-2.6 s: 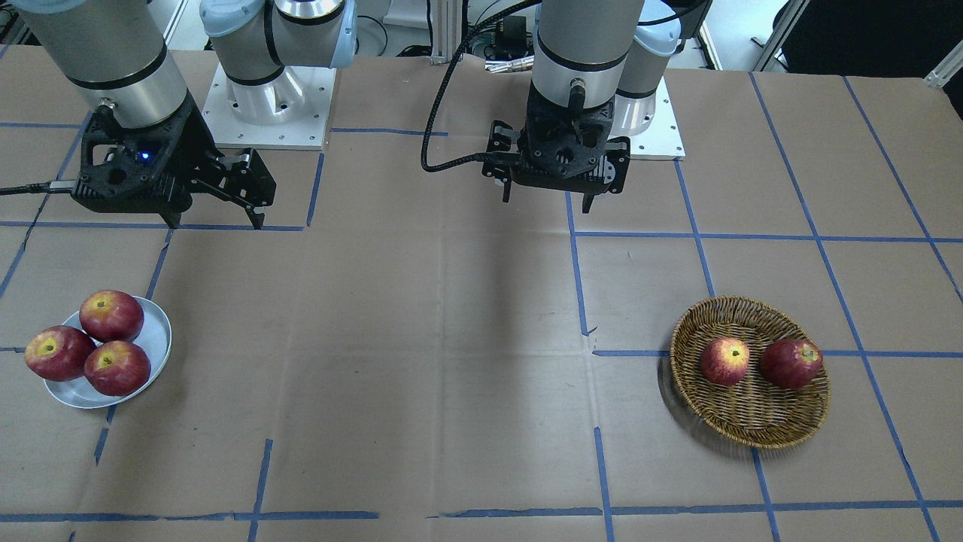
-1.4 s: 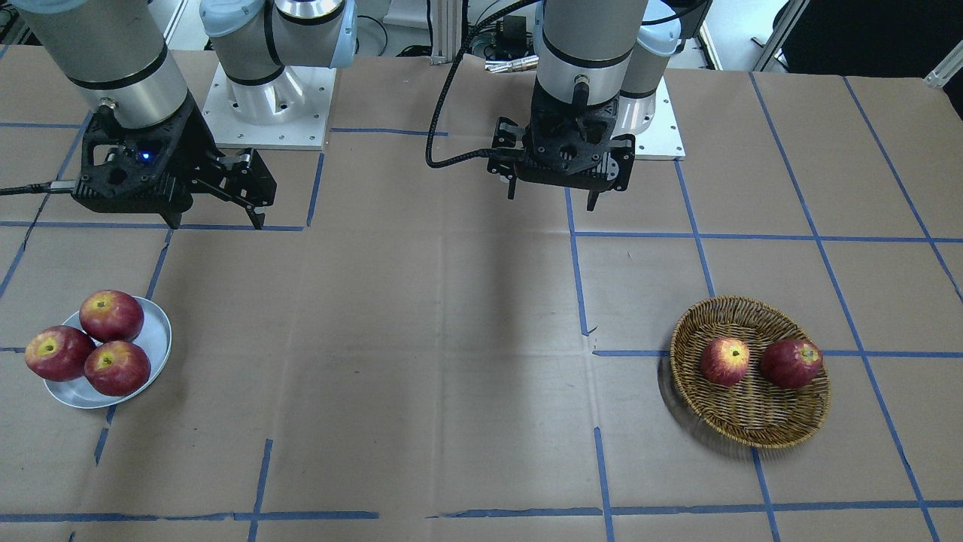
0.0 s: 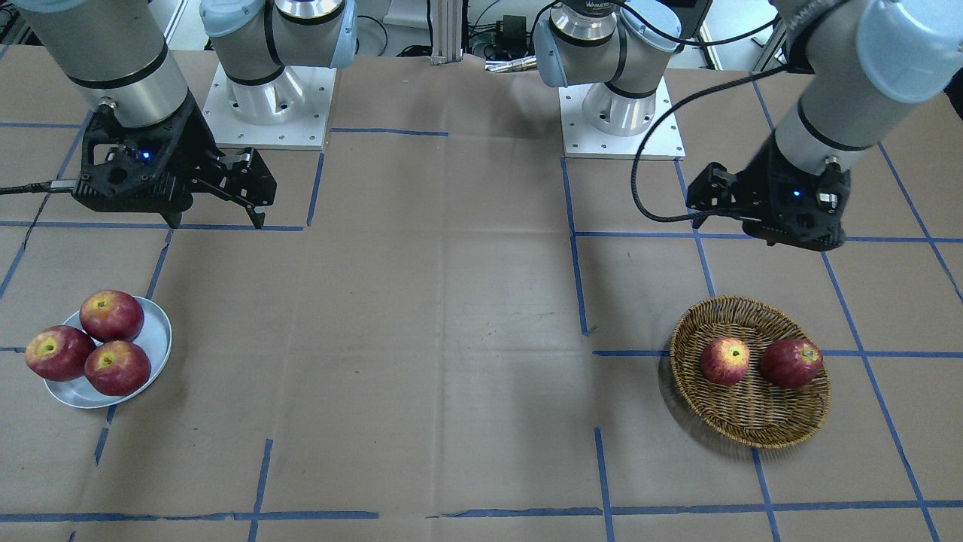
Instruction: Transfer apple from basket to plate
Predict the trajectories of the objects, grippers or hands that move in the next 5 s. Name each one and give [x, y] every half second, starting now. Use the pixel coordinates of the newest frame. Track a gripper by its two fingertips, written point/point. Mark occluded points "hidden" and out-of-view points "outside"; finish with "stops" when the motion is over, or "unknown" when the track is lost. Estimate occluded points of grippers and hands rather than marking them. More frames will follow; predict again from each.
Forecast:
red-yellow apple: [725, 360] [725, 360] [725, 360] [725, 362] [724, 365] [696, 362] [610, 349] [488, 338] [438, 351] stops
robot's left gripper: [763, 241]/[696, 225] [787, 308]/[726, 292] [770, 351]/[713, 334] [755, 360]/[703, 342] [739, 369]/[702, 356] [728, 365]/[698, 355] [620, 343]/[586, 335] [500, 337]/[469, 331] [454, 351]/[425, 344] [454, 354]/[423, 347] [465, 350]/[415, 339]

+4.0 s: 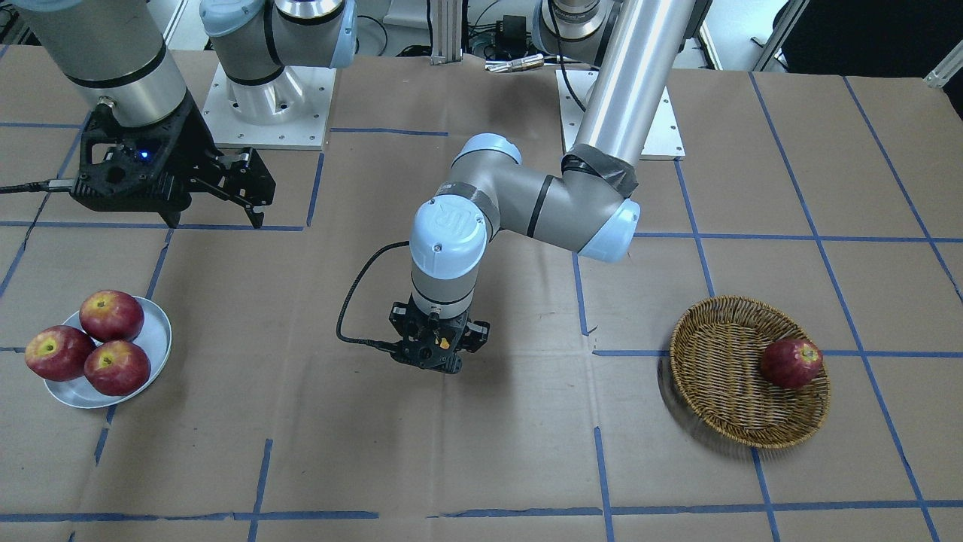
robot's left gripper: [454, 351]/[425, 344] [454, 354]/[423, 347] [465, 350]/[415, 339] [513, 305]/[451, 294] [631, 211]/[560, 201] [697, 191]/[624, 181] [706, 194]/[634, 185] [705, 202]/[633, 194] stops
robot's right gripper: [258, 223]/[182, 223] [258, 223]/[182, 223] [259, 223]/[182, 222] [260, 223]/[183, 222] [266, 213]/[190, 213] [340, 240]/[267, 244] [440, 290]/[376, 298] [465, 326]/[408, 336] [464, 346]/[411, 356] [460, 345]/[409, 355] [451, 352]/[421, 357]

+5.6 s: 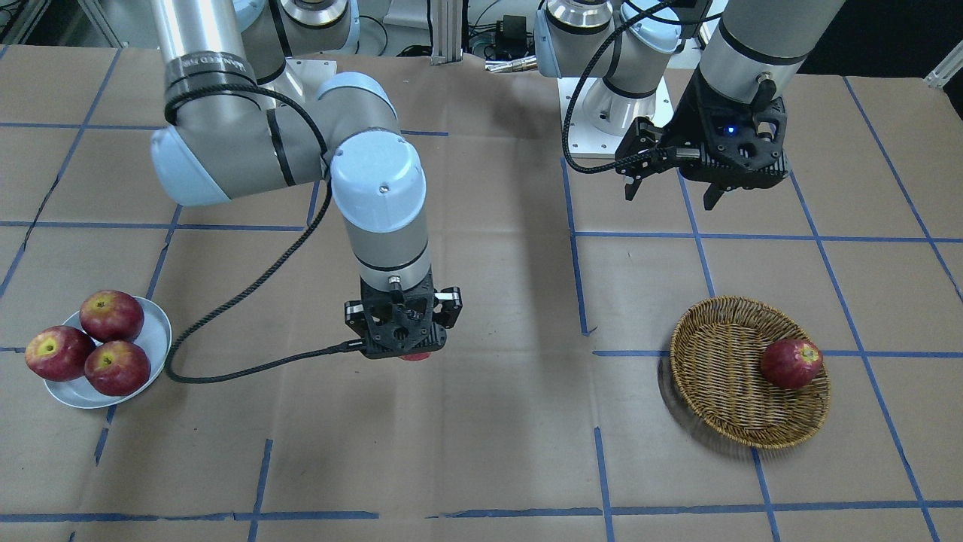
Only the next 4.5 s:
red-yellow apple: [414, 339] [251, 328] [89, 316] [57, 320] [68, 324] stops
robot's left gripper: [702, 205]/[631, 196] [701, 205]/[630, 197] [698, 207]/[627, 199] [697, 209]/[626, 200] [694, 211]/[624, 202] [692, 211]/[622, 202] [692, 212]/[621, 202] [691, 211]/[620, 202] [683, 210]/[612, 200] [672, 210]/[603, 198]
robot's right gripper: [426, 337]/[392, 342] [267, 321]/[227, 323] [92, 317]/[52, 322] [82, 320]/[45, 326] [93, 332]/[56, 338] [90, 330]/[36, 338] [73, 309]/outside [136, 256]/[56, 262] [231, 218]/[151, 222] [254, 213]/[176, 216]

